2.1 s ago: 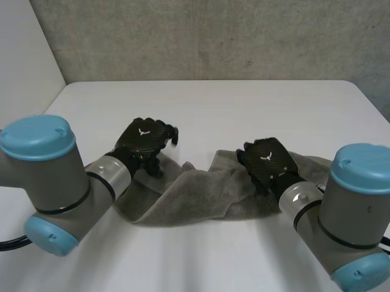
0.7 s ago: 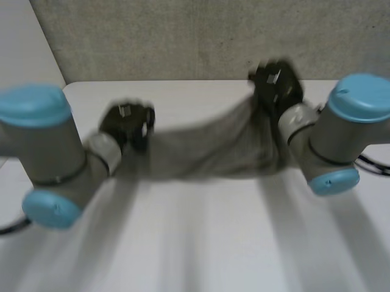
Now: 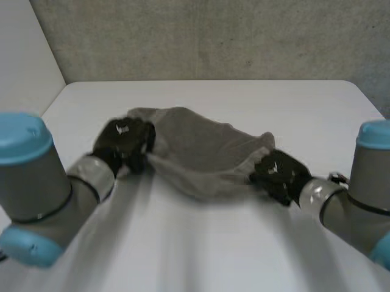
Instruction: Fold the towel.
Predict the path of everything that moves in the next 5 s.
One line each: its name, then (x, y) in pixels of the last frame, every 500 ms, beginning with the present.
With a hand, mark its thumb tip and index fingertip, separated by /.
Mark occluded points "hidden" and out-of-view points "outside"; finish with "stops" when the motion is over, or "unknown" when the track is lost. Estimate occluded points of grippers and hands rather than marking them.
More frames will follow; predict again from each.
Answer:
grey towel: (198, 156) (205, 170) (204, 176) (203, 177) (203, 177) (198, 164) (185, 110) (177, 112) (178, 152) (182, 153) (182, 153)
left robot hand: (140, 169)/(149, 153) (147, 211)/(161, 189) (144, 216)/(159, 191) (140, 207)/(153, 185) (136, 204)/(149, 182) (135, 160)/(145, 144) (126, 92)/(136, 79) (135, 134)/(148, 116) (147, 204)/(162, 184) (143, 200)/(156, 181) (138, 195)/(150, 176)
right robot hand: (268, 193)/(252, 181) (290, 175)/(259, 137) (244, 199)/(218, 170) (229, 203)/(212, 189) (229, 204)/(210, 186) (230, 155)/(214, 139) (249, 81)/(237, 63) (264, 120)/(250, 100) (269, 189)/(252, 164) (282, 185)/(267, 148) (279, 190)/(266, 165)

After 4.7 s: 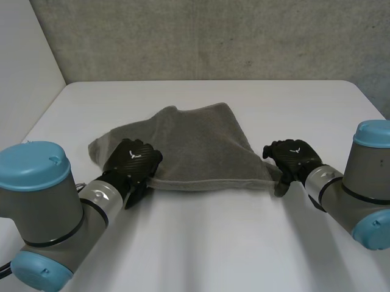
grey towel: (182, 153) (182, 153) (185, 151) (187, 150) (193, 153) (199, 156) (211, 139) (226, 124) (218, 98) (210, 57) (209, 101)
left robot hand: (139, 195)/(151, 177) (138, 194)/(150, 176) (142, 197)/(153, 177) (147, 204)/(158, 182) (156, 217)/(171, 192) (160, 214)/(175, 189) (145, 179)/(157, 159) (111, 107)/(121, 90) (91, 74)/(102, 60) outside outside
right robot hand: (279, 193)/(265, 157) (278, 187)/(267, 173) (300, 158)/(290, 144) (319, 135)/(310, 121) (324, 138)/(316, 123) (324, 142)/(316, 128) (337, 119)/(327, 103) (363, 59)/(350, 40) (373, 24)/(360, 5) outside outside

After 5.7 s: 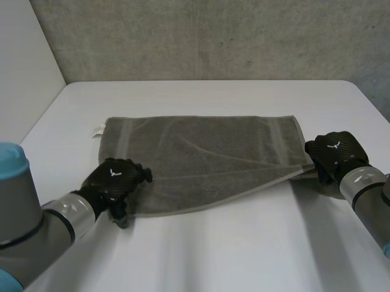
grey towel: (208, 162) (208, 162) (208, 161) (209, 156) (212, 139) (216, 130) (217, 137) (217, 145) (217, 153) (216, 158) (214, 162)
left robot hand: (123, 225)/(149, 180) (129, 228)/(149, 186) (123, 218)/(138, 185) (101, 191)/(104, 170) (83, 161)/(89, 141) (58, 105)/(66, 79) (58, 120)/(67, 93) (58, 136)/(69, 108) (58, 151)/(71, 122) (85, 159)/(97, 120) (112, 167)/(123, 117)
right robot hand: (324, 181)/(313, 162) (324, 184)/(313, 164) (325, 184)/(314, 165) (325, 184)/(314, 165) (341, 148)/(330, 127) (379, 74)/(367, 55) (376, 96)/(362, 74) (374, 117)/(357, 94) (371, 139)/(352, 113) (352, 158)/(334, 126) (334, 176)/(316, 139)

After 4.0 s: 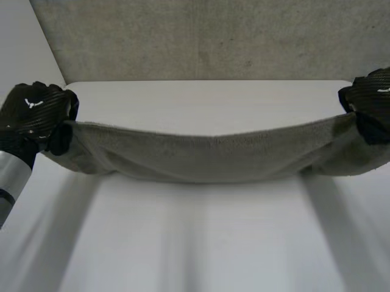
grey towel: (217, 153) (216, 158) (214, 162) (214, 165) (228, 166) (266, 171) (231, 170) (217, 174) (216, 174) (211, 174) (208, 173)
left robot hand: (58, 151)/(71, 122) (85, 159)/(97, 120) (112, 167)/(123, 117) (134, 175)/(145, 117) (135, 180)/(146, 122) (134, 182)/(145, 122) (136, 181)/(147, 121) (156, 182)/(173, 120) (196, 191)/(222, 134) (157, 184)/(170, 144) (154, 177)/(166, 131)
right robot hand: (371, 139)/(352, 113) (352, 158)/(334, 126) (334, 176)/(316, 139) (321, 189)/(306, 153) (343, 176)/(334, 160) (352, 162)/(345, 137) (201, 170)/(177, 142) (226, 172)/(202, 131) (273, 193)/(254, 144) (273, 196)/(257, 165) (276, 200)/(261, 175)

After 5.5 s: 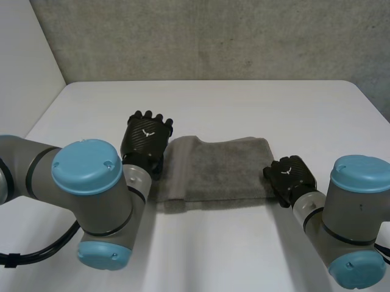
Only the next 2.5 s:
grey towel: (208, 173) (203, 172) (196, 174) (188, 177) (185, 177) (185, 177)
left robot hand: (156, 177)/(171, 128) (142, 156)/(145, 95) (152, 179)/(159, 121) (162, 202)/(172, 148) (150, 159)/(154, 88) (133, 106)/(131, 17)
right robot hand: (283, 204)/(268, 178) (267, 172)/(252, 153) (246, 182)/(231, 152) (225, 193)/(210, 151) (247, 153)/(237, 94) (278, 108)/(273, 38)

